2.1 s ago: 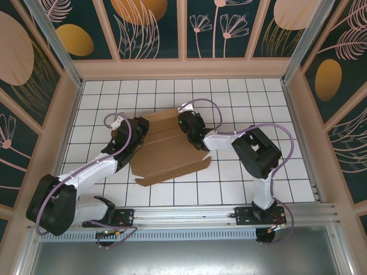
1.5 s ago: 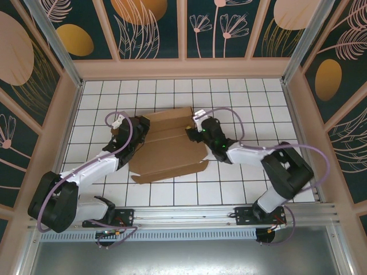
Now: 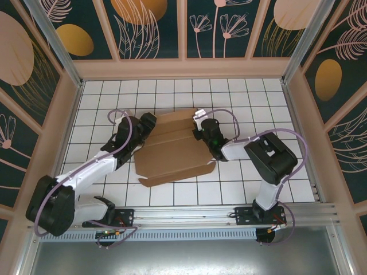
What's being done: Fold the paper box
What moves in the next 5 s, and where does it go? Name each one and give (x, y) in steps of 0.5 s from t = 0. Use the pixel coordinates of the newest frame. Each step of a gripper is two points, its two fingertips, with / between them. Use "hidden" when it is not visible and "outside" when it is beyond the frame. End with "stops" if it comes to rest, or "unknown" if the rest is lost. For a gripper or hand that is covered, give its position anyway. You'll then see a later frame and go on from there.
brown cardboard box: (170, 146) (178, 153) (180, 156) (179, 155) (182, 154) (186, 152) stops
robot's left gripper: (147, 125)/(153, 116) (141, 130)/(151, 125) (143, 130)/(151, 126) (149, 130)/(154, 128) (151, 124)/(155, 122) (154, 132)/(154, 132) (153, 139)/(153, 139) (140, 137)/(143, 135) (143, 140)/(146, 137) (150, 140)/(153, 137) (158, 139)/(161, 136)
robot's right gripper: (198, 121)/(199, 120) (208, 129)/(209, 129) (209, 131)/(210, 130) (209, 131)/(210, 130) (213, 131)/(214, 131) (219, 131)/(220, 131) stops

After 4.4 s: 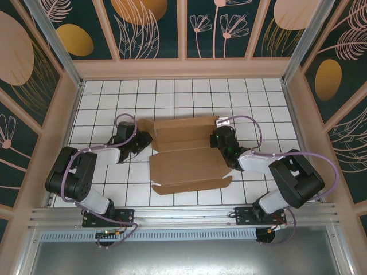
robot's left gripper: (148, 141)/(151, 138) (157, 139)/(160, 137) (156, 139)/(158, 136) (148, 141)/(148, 141) (146, 150)/(146, 149) (162, 152)/(163, 152) (156, 141)/(156, 141) (149, 136)/(150, 136) (144, 134)/(144, 134) (147, 139)/(147, 139) (156, 143)/(156, 143)

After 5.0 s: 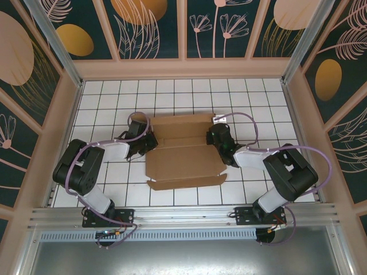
robot's left gripper: (156, 143)/(156, 143) (145, 137)/(145, 136) (126, 127)/(127, 126) (120, 135)/(124, 134) (132, 135)/(137, 136) (140, 134)/(145, 136) (144, 134)/(149, 136) (147, 135)/(152, 137) (143, 134)/(148, 136) (147, 138)/(153, 142) (147, 132)/(154, 136)

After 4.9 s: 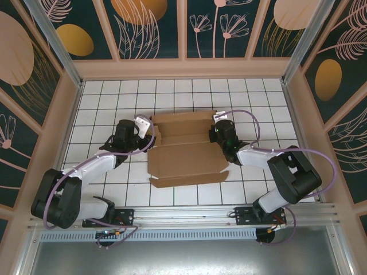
robot's left gripper: (147, 133)/(154, 136) (147, 129)/(156, 133) (148, 126)/(152, 128) (147, 122)/(148, 123) (144, 128)/(150, 128) (144, 131)/(151, 131) (143, 132)/(149, 131) (138, 132)/(148, 131) (139, 120)/(147, 119) (143, 134)/(151, 134) (147, 128)/(151, 128)

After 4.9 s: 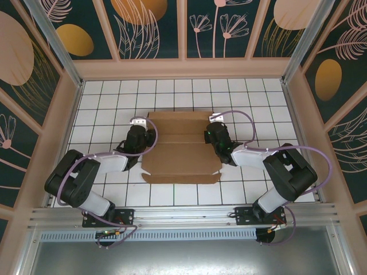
robot's left gripper: (146, 130)/(152, 130) (146, 128)/(147, 128) (137, 133)/(149, 130) (123, 126)/(137, 121) (133, 119)/(148, 114) (138, 129)/(149, 124) (139, 128)/(149, 123) (139, 128)/(149, 123) (139, 128)/(149, 123) (134, 123)/(150, 118) (114, 119)/(134, 113)
robot's right gripper: (213, 127)/(213, 126) (209, 127)/(210, 127) (212, 127)/(213, 127) (211, 129)/(212, 129) (209, 129)/(210, 129) (205, 130)/(211, 129) (203, 128)/(220, 125) (212, 109)/(229, 109) (207, 114)/(221, 114) (196, 115)/(212, 108) (185, 128)/(197, 112)

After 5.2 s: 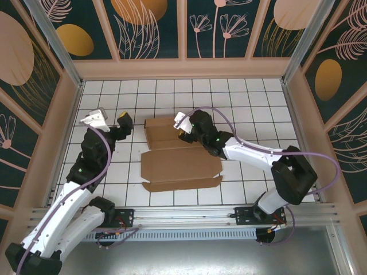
brown cardboard box: (181, 154) (170, 144) (175, 131) (174, 128) (165, 121) (155, 125) (156, 126) (153, 125) (152, 124) (152, 126) (150, 128)
robot's left gripper: (104, 118)/(124, 113) (103, 123)/(123, 118) (91, 124)/(112, 116) (92, 124)/(113, 116) (93, 124)/(115, 117) (89, 126)/(111, 117) (88, 126)/(110, 117) (89, 126)/(111, 117) (92, 125)/(114, 117) (126, 121)/(141, 122) (110, 126)/(129, 120)
robot's right gripper: (183, 130)/(193, 113) (182, 108)/(185, 104) (198, 126)/(204, 124) (190, 127)/(202, 124) (171, 105)/(181, 98) (168, 110)/(174, 106) (185, 121)/(190, 119) (180, 144)/(187, 141) (161, 119)/(167, 117) (171, 116)/(178, 113) (160, 126)/(167, 123)

